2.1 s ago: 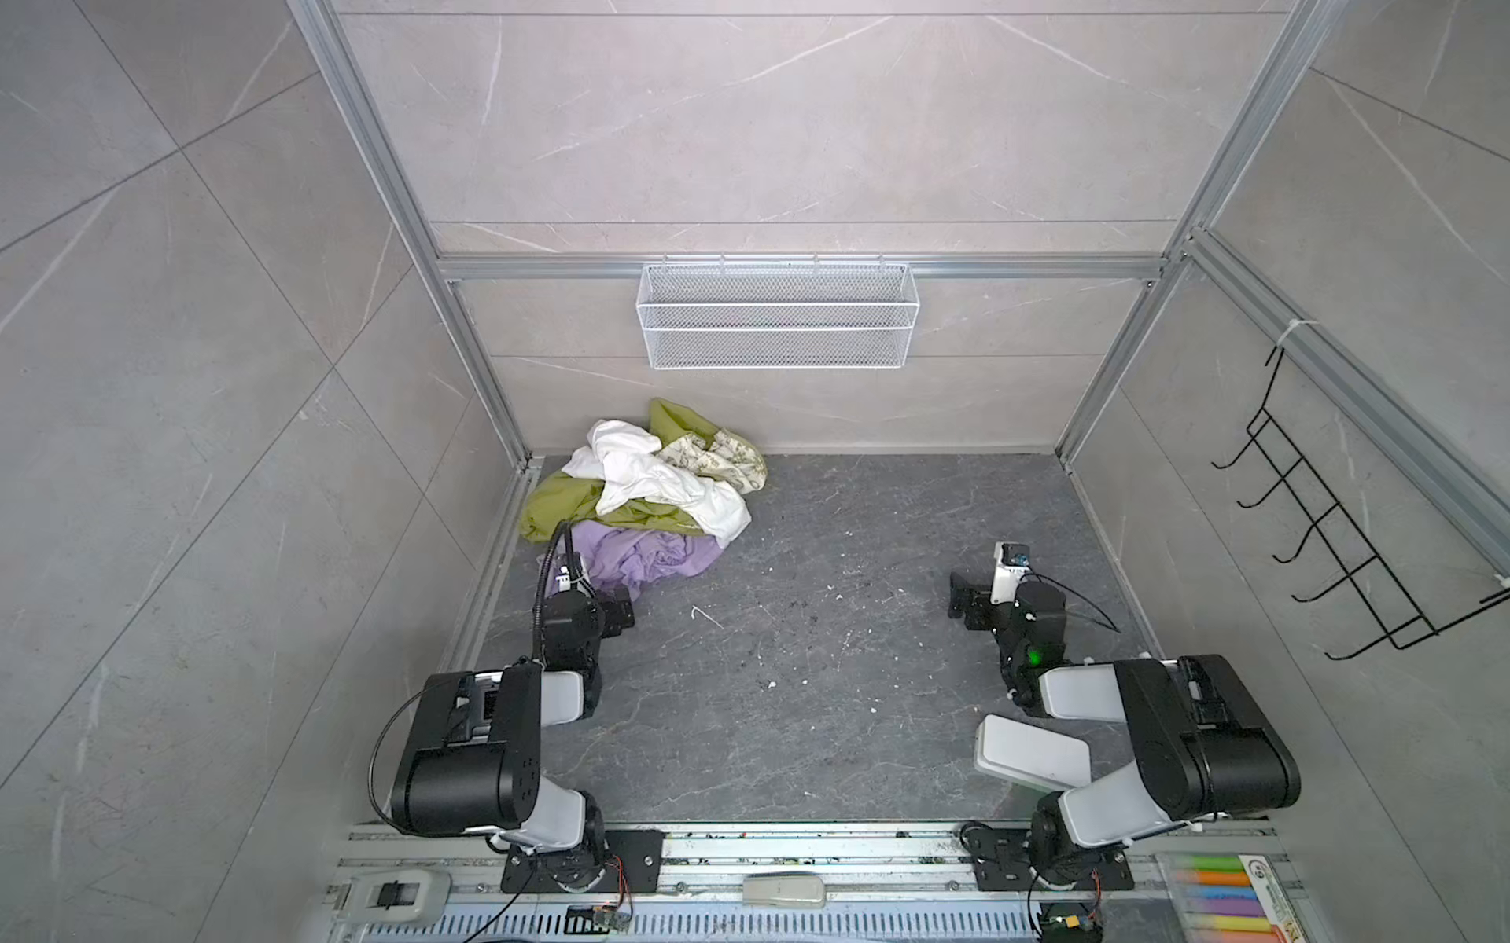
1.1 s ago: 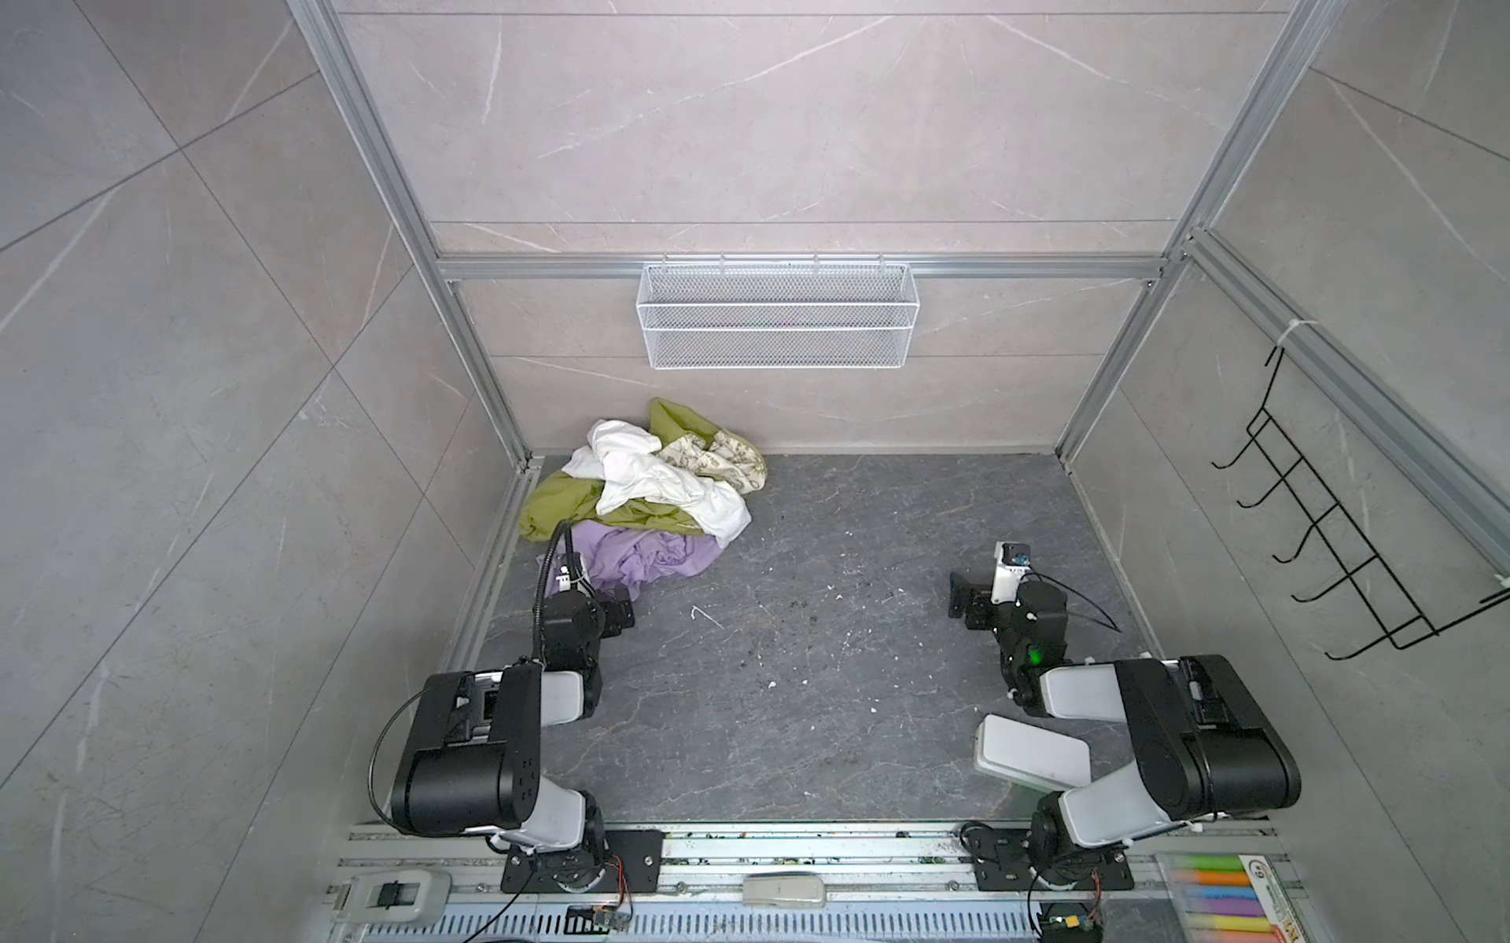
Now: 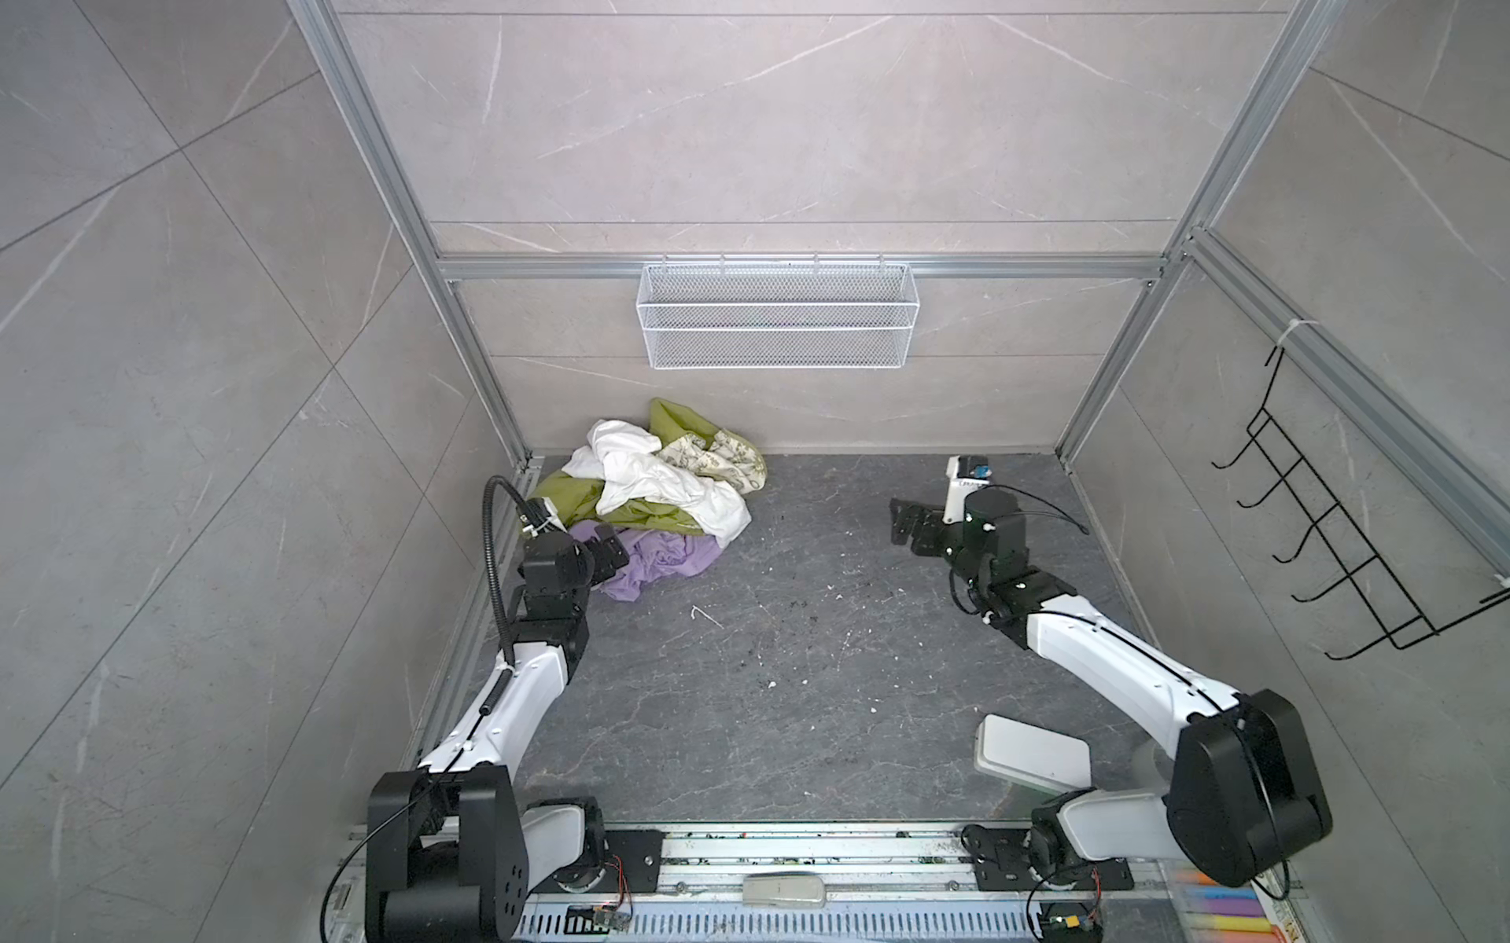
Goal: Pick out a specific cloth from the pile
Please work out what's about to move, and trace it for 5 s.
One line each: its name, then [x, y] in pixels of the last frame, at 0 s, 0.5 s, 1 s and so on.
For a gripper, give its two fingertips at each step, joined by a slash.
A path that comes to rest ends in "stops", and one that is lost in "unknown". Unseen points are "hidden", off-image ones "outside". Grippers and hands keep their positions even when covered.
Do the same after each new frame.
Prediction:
left gripper: [611, 530]/[628, 561] [597, 516]/[611, 547] [609, 530]/[623, 559] [621, 533]/[630, 562] [632, 536]/[637, 565] [639, 541]/[642, 565] [636, 550]/[638, 560] [632, 546]/[634, 555] [630, 542]/[632, 552] [631, 539]/[633, 549] [633, 529]/[636, 538]
right gripper: [892, 502]/[894, 540] [845, 521]/[849, 554] [830, 526]/[838, 559] [828, 528]/[835, 561] [825, 530]/[832, 563] [823, 531]/[830, 564] [820, 536]/[827, 569] [814, 541]/[822, 572] [806, 546]/[817, 579] [792, 551]/[807, 585] [779, 555]/[799, 591]

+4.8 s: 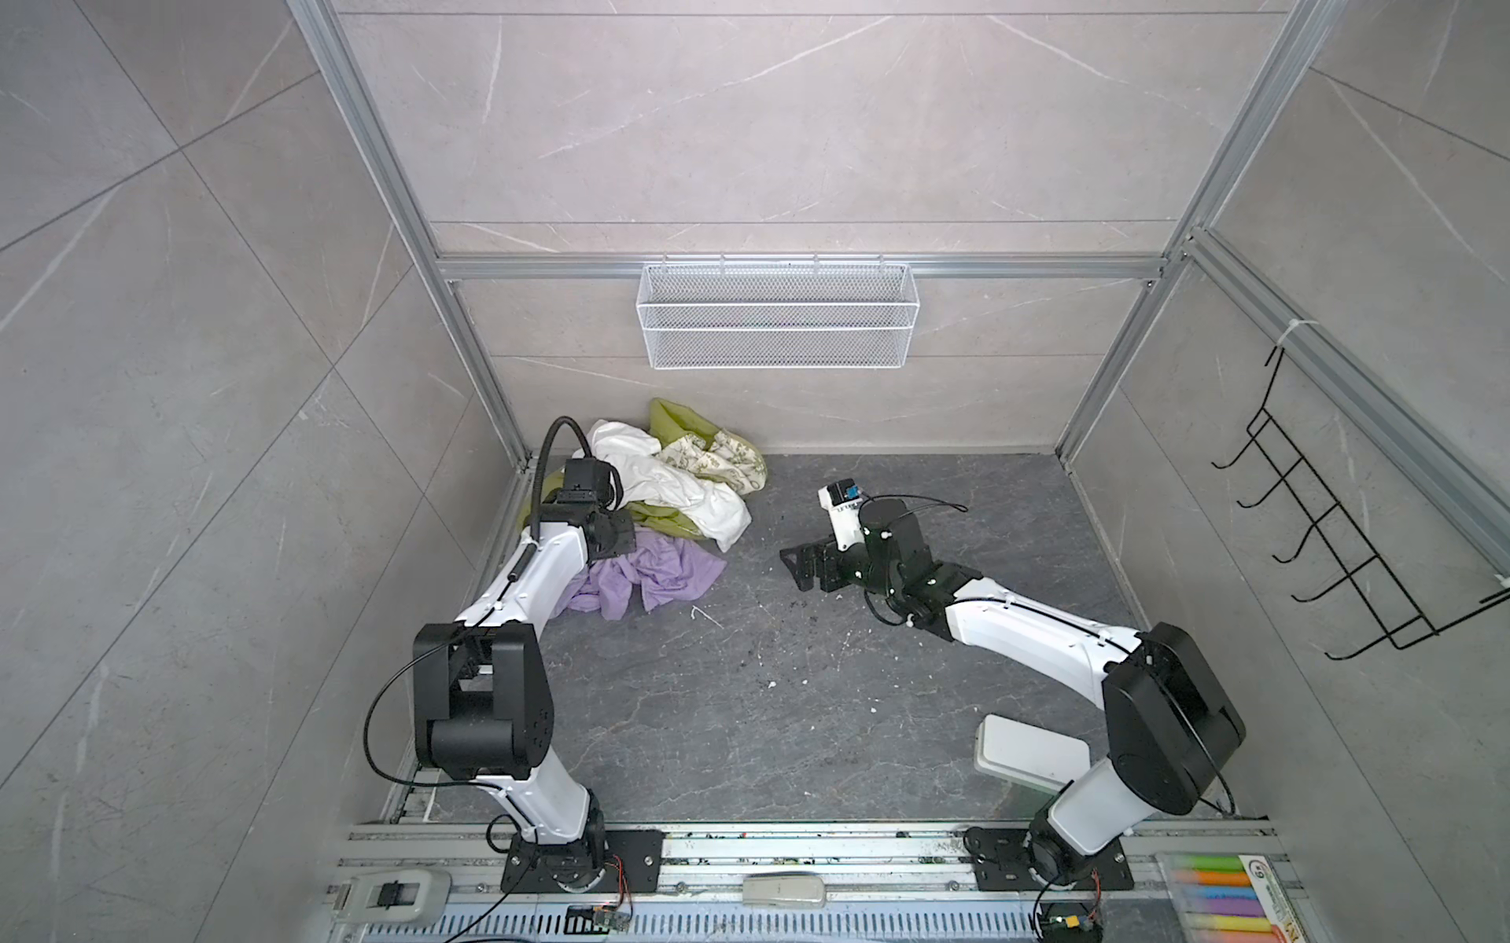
purple cloth: [637, 568] [632, 566] [629, 559] [628, 552] [630, 542] [642, 519] [677, 495] [716, 505] [751, 511] [767, 512] [793, 530]
left gripper: [632, 535]/[635, 545] [635, 519]/[637, 528] [635, 506]/[637, 516] [635, 495]/[637, 505] [635, 486]/[637, 495] [632, 469]/[635, 479] [656, 436]/[658, 446] [717, 438]/[719, 448] [767, 437]/[769, 446] [782, 434]/[782, 444] [791, 448]/[791, 457]
right gripper: [781, 554]/[800, 589] [776, 556]/[797, 594] [773, 560]/[796, 596] [767, 559]/[792, 597] [757, 561]/[786, 599] [753, 561]/[788, 601] [741, 519]/[781, 566] [715, 513]/[752, 566] [722, 504]/[749, 556] [749, 498]/[781, 562] [785, 510]/[824, 582]

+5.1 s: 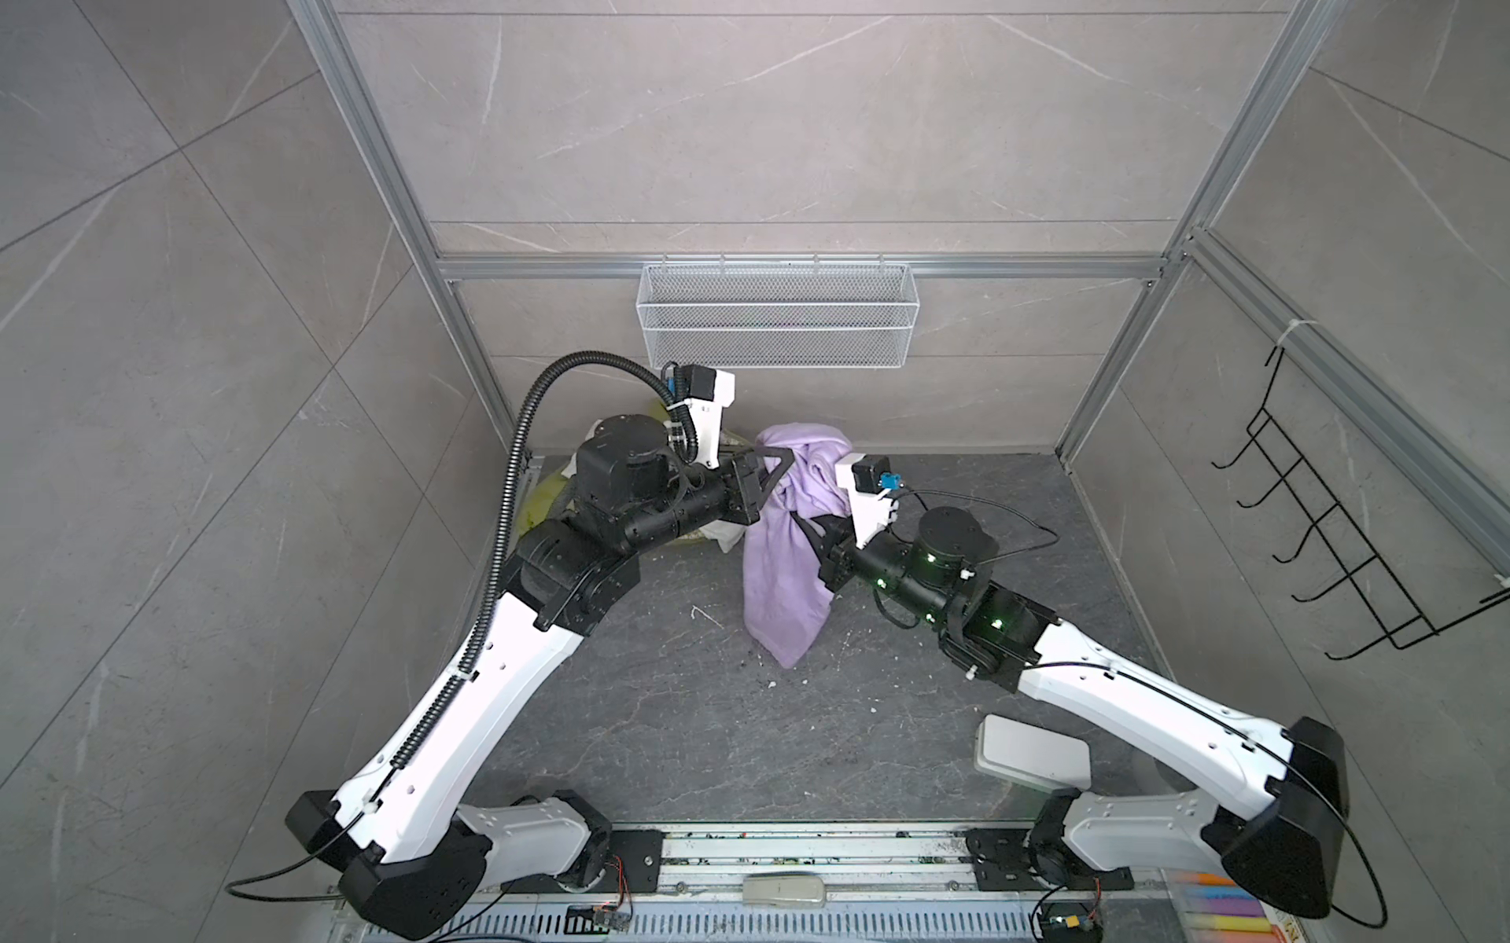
purple cloth: [797, 533] [850, 622] [858, 676] [847, 691] [843, 693] stops
left gripper: [793, 450]/[793, 460] [834, 551]/[834, 560] [817, 642]/[817, 652] [800, 684]/[800, 693] [787, 706]/[787, 715] [772, 722]/[771, 735] [758, 706]/[754, 741] [746, 665]/[746, 710] [677, 589]/[696, 620] [625, 599]/[637, 637] [632, 594]/[635, 629]
right gripper: [790, 512]/[830, 585] [844, 605]/[886, 665] [851, 674]/[892, 721] [842, 703]/[880, 745] [838, 716]/[876, 754] [836, 720]/[875, 758] [842, 706]/[876, 745] [859, 644]/[885, 695] [920, 571]/[918, 620] [946, 575]/[941, 613] [941, 580]/[934, 620]

